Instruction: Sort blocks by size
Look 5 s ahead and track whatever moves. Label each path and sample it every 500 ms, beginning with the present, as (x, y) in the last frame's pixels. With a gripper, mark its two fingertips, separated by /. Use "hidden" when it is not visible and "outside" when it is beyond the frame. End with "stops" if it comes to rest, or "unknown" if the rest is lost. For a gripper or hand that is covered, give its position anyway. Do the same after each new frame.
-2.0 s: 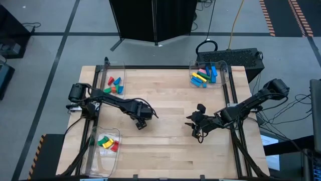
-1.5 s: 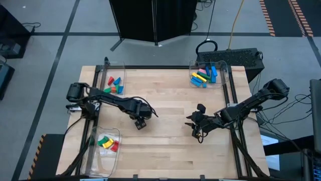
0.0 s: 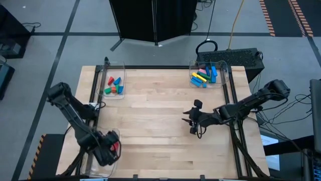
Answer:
robot's left gripper: (108, 146)/(114, 154) (108, 154)/(113, 163) (104, 148)/(109, 157) (101, 145)/(107, 155) (110, 136)/(115, 147) (122, 121)/(127, 132) (128, 109)/(134, 119) (149, 105)/(153, 114) (166, 104)/(167, 109) (160, 100)/(161, 102) (152, 106)/(152, 107)
robot's right gripper: (182, 119)/(183, 114) (179, 115)/(179, 110) (178, 114)/(179, 109) (178, 114)/(179, 109) (178, 114)/(179, 109) (176, 108)/(177, 104) (179, 106)/(179, 106) (185, 105)/(185, 105) (191, 107)/(191, 107) (200, 106)/(200, 106) (202, 119)/(202, 119)

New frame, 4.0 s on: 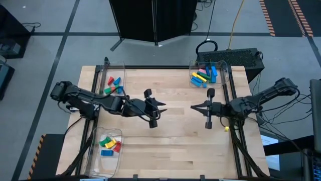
robot's left gripper: (166, 104)/(167, 109) (160, 100)/(161, 102) (152, 106)/(152, 107) (147, 111)/(147, 112) (149, 104)/(149, 106) (143, 102)/(143, 104) (135, 102)/(135, 104) (131, 103)/(131, 104) (128, 102)/(128, 103) (127, 104)/(127, 106) (127, 105)/(127, 106)
robot's right gripper: (191, 107)/(191, 107) (200, 106)/(200, 106) (202, 119)/(202, 119) (202, 113)/(202, 113) (200, 106)/(200, 106) (199, 104)/(199, 104) (198, 105)/(198, 105) (195, 105)/(195, 105) (198, 104)/(198, 104) (200, 105)/(200, 105) (201, 104)/(201, 104)

